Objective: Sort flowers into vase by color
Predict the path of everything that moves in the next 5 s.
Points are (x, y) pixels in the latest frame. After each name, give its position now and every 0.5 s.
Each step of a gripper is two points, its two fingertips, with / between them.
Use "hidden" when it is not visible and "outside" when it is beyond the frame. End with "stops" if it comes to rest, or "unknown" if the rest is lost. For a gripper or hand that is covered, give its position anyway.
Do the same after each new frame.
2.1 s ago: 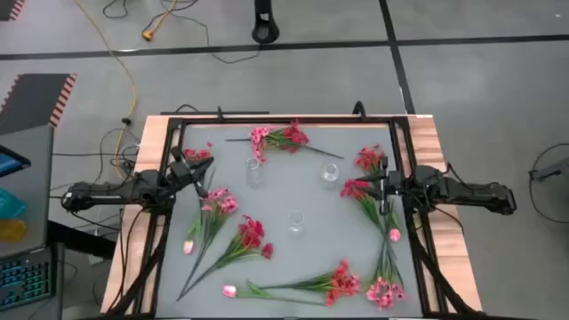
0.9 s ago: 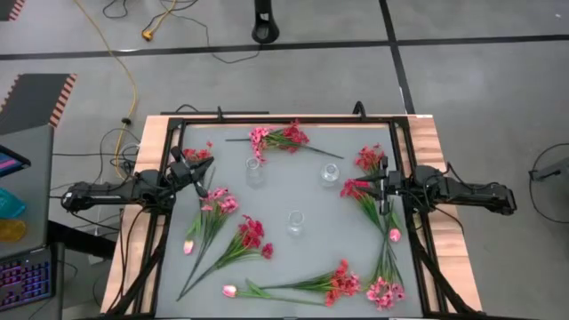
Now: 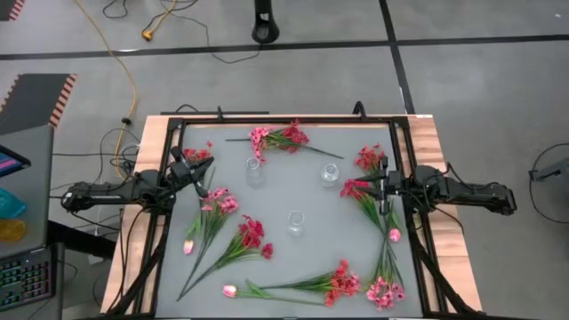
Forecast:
dark red flower bunch: (236, 249) (236, 249) (236, 249) (236, 249) (236, 249) (236, 249) (236, 249) (236, 248) (237, 246) (241, 236) (256, 202)
robot's left gripper: (214, 159)/(214, 159) (214, 159)/(214, 159) (217, 164)/(219, 172) (229, 174)/(229, 188) (241, 194)/(241, 210) (237, 237)/(238, 250) (228, 252)/(232, 265) (229, 250)/(234, 263) (233, 248)/(234, 252) (238, 247)/(238, 247) (259, 212)/(259, 212)
robot's right gripper: (356, 188)/(356, 180) (356, 188)/(356, 180) (356, 188)/(356, 180) (356, 186)/(356, 179) (357, 185)/(356, 178) (357, 185)/(356, 178) (357, 185)/(357, 178) (357, 185)/(357, 178) (357, 185)/(357, 178) (360, 181)/(359, 174) (365, 177)/(364, 169)

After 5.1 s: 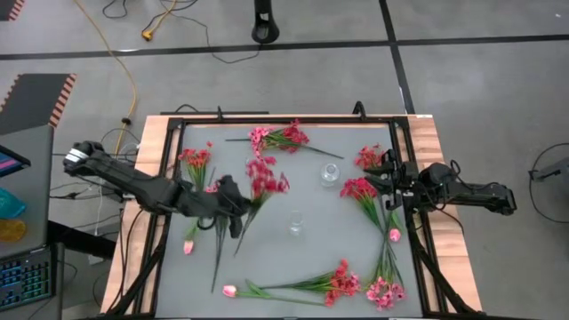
dark red flower bunch: (260, 196) (251, 140) (247, 122) (248, 121) (252, 129) (249, 132) stops
robot's left gripper: (260, 202)/(260, 202) (258, 149)/(258, 149) (252, 128)/(252, 128) (253, 132)/(254, 134) (249, 134)/(256, 144) (230, 148)/(237, 160) (236, 173)/(241, 185) (248, 183)/(253, 194) stops
robot's right gripper: (365, 177)/(364, 170) (365, 177)/(364, 169) (364, 177)/(364, 170) (364, 177)/(364, 170) (365, 177)/(364, 169) (361, 167)/(362, 161) (343, 150)/(346, 144) (317, 142)/(319, 136) (290, 143)/(292, 137) (278, 147)/(280, 142) (281, 149)/(282, 143)

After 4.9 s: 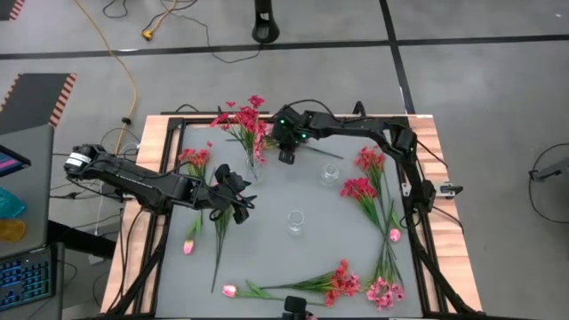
pink flower bunch: (279, 143) (279, 143) (280, 141) (282, 141) (289, 128) (299, 112) (317, 103) (340, 103) (333, 106) (330, 114) (326, 113)
robot's right gripper: (280, 149)/(281, 143) (283, 149)/(284, 143) (284, 148)/(285, 144) (286, 144)/(286, 144) (287, 138)/(287, 138) (299, 117)/(299, 117) (332, 99)/(332, 99) (358, 109)/(358, 109) (349, 122)/(349, 122) (346, 132)/(346, 132) (339, 129)/(339, 129)

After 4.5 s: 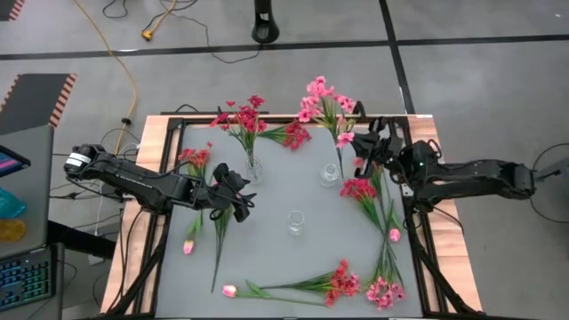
pink flower bunch: (330, 114) (326, 113) (323, 112) (320, 116) (316, 127) (313, 138) (314, 148) (313, 162) (313, 165) (312, 161) (315, 154)
robot's left gripper: (251, 182)/(256, 193) (251, 182)/(256, 193) (251, 182)/(256, 193) (250, 182)/(256, 193) (250, 182)/(256, 193) (270, 176)/(275, 188) (300, 166)/(307, 177) (319, 152)/(328, 163) (325, 152)/(331, 160) (331, 154)/(331, 154) (331, 154)/(332, 154)
robot's right gripper: (346, 132)/(346, 132) (339, 129)/(339, 129) (338, 127)/(338, 127) (334, 128)/(334, 128) (336, 127)/(336, 127) (337, 127)/(337, 127) (335, 136)/(335, 136) (332, 148)/(332, 148) (331, 153)/(331, 153) (331, 153)/(331, 148) (331, 147)/(334, 136)

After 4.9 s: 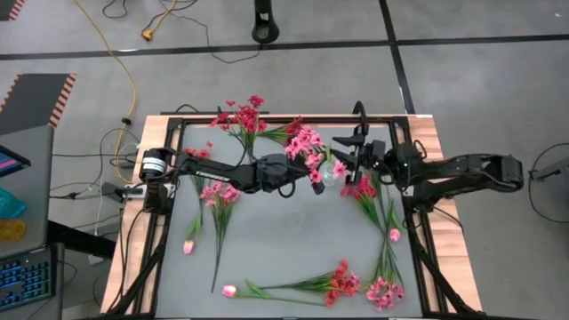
pink flower bunch: (314, 155) (318, 154) (323, 152) (327, 149) (331, 143) (321, 141) (312, 138) (309, 136) stops
robot's left gripper: (331, 153)/(331, 153) (335, 152)/(335, 152) (331, 157)/(331, 157) (330, 149)/(330, 151) (328, 143)/(333, 150) (321, 146)/(326, 156) (299, 142)/(302, 153) (259, 119)/(265, 130) (202, 97)/(211, 105) (211, 120)/(217, 127) (209, 124)/(215, 130)

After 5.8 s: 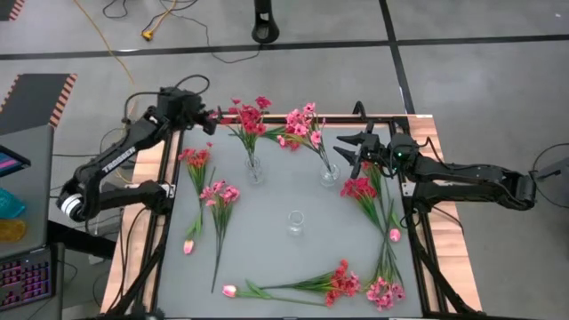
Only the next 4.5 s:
dark red flower bunch: (283, 134) (283, 134) (283, 134) (283, 134) (283, 134) (279, 129) (276, 126) (267, 115) (256, 101) (227, 73)
robot's left gripper: (207, 106)/(214, 111) (240, 116)/(245, 120) (261, 123)/(265, 128) (259, 130)/(262, 137) (255, 133)/(258, 139) (256, 137)/(256, 138) (255, 137)/(255, 137) (250, 136)/(250, 136) (239, 120)/(239, 120) (211, 92)/(211, 92)

